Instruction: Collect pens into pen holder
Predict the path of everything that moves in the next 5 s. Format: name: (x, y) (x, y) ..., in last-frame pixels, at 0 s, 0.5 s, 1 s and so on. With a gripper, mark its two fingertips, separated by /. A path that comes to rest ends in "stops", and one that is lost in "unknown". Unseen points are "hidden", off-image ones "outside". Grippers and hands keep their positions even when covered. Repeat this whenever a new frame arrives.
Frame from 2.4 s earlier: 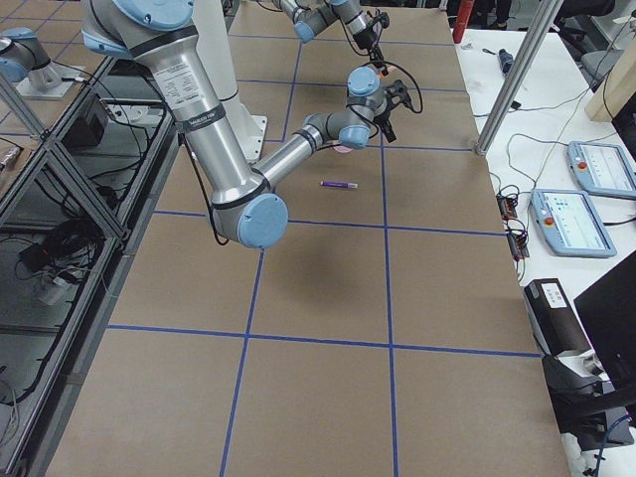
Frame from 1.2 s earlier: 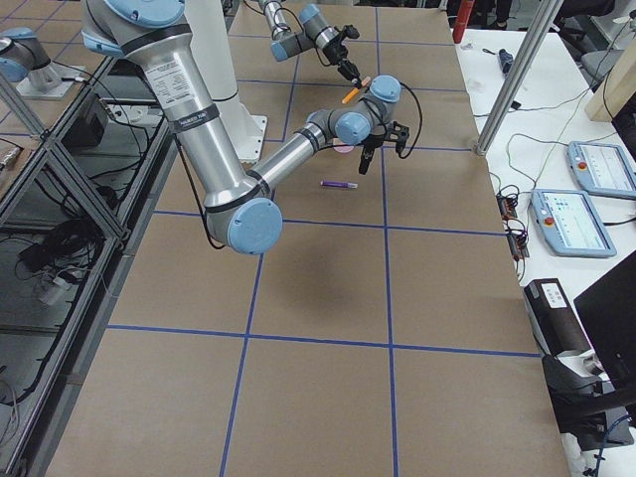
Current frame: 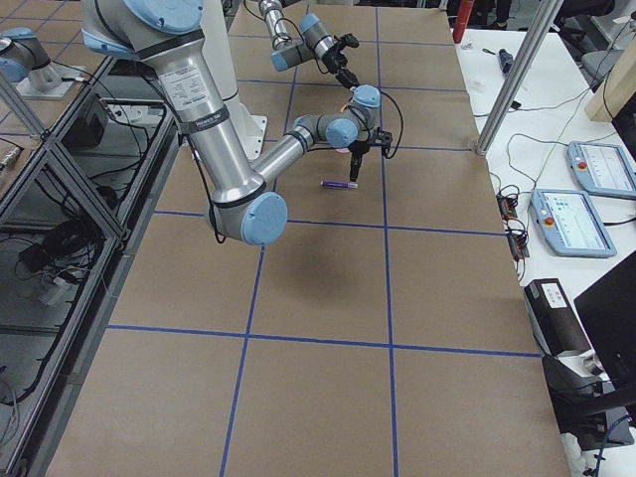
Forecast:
purple pen: (339, 185) (339, 185) (339, 185) (339, 185) (339, 185) (339, 185) (339, 185) (339, 185) (340, 184) (346, 177) (353, 166)
robot's right gripper: (354, 165)/(351, 183) (348, 174)/(346, 191) (348, 179)/(346, 193) (348, 180)/(346, 193) (347, 180)/(346, 192) (347, 180)/(346, 191) (347, 181)/(346, 191) (346, 182)/(345, 192) (346, 185)/(346, 189) (351, 179)/(351, 183) (363, 164)/(363, 167)

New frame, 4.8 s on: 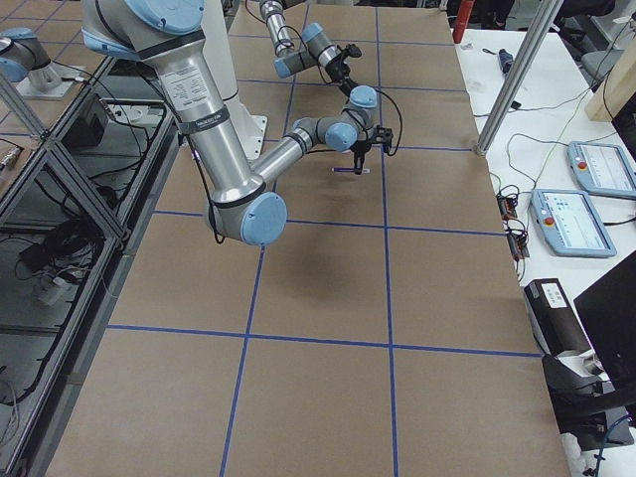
purple pen: (351, 170) (356, 162) (361, 153) (369, 136) (376, 118) (381, 102) (366, 98) (357, 102) (353, 109) (350, 115) (346, 128)
robot's left gripper: (364, 108)/(362, 108) (364, 112)/(363, 112) (363, 115)/(362, 115) (363, 114)/(359, 114) (367, 103)/(359, 104) (388, 83)/(386, 86) (395, 55)/(393, 62) stops
robot's right gripper: (358, 171)/(358, 174) (366, 159)/(365, 163) (371, 151)/(371, 154) (379, 139)/(379, 143) (390, 116)/(392, 120) (388, 97)/(390, 102) (371, 88)/(373, 92) (361, 95)/(364, 99) (356, 103)/(359, 106) (354, 109)/(356, 112) (351, 102)/(357, 110)

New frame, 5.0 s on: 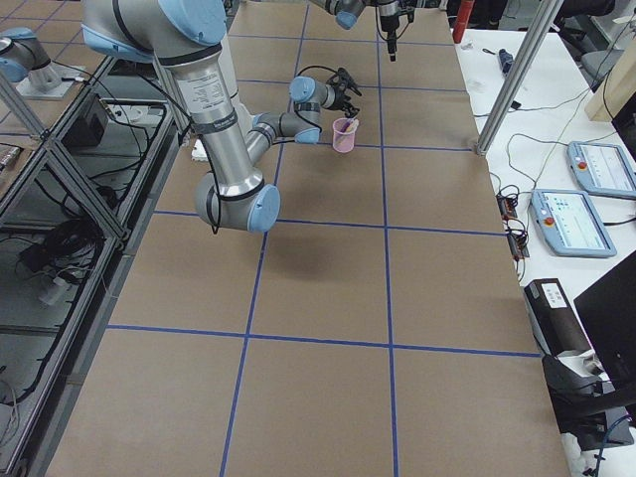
robot's left gripper: (394, 55)/(393, 63) (395, 53)/(394, 62) (399, 35)/(395, 45) (402, 9)/(399, 24) (403, 1)/(400, 16) (396, 2)/(393, 17) outside/(379, 3) outside stops
robot's right gripper: (351, 102)/(357, 110) (352, 90)/(365, 107) (360, 102)/(369, 121) (367, 131)/(369, 152) (375, 147)/(375, 169) (386, 187)/(387, 212) (395, 254)/(402, 285) (386, 288)/(391, 321) (377, 310)/(377, 345) (370, 310)/(368, 346) (372, 304)/(370, 341)

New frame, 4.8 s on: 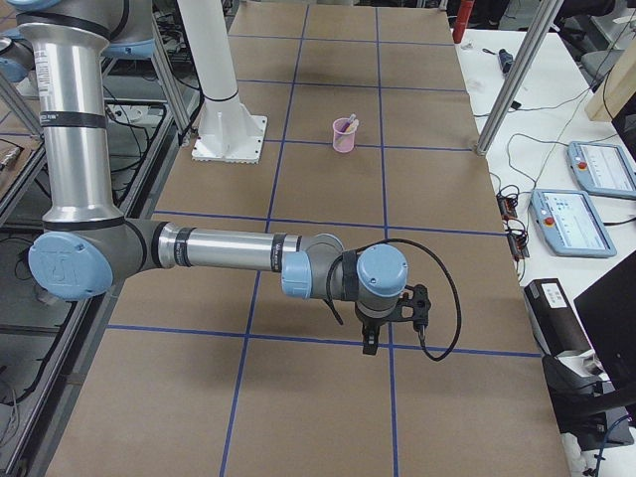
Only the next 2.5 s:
robot's right gripper: (370, 307)/(368, 344) (369, 303)/(368, 341) (358, 310)/(355, 347) stops

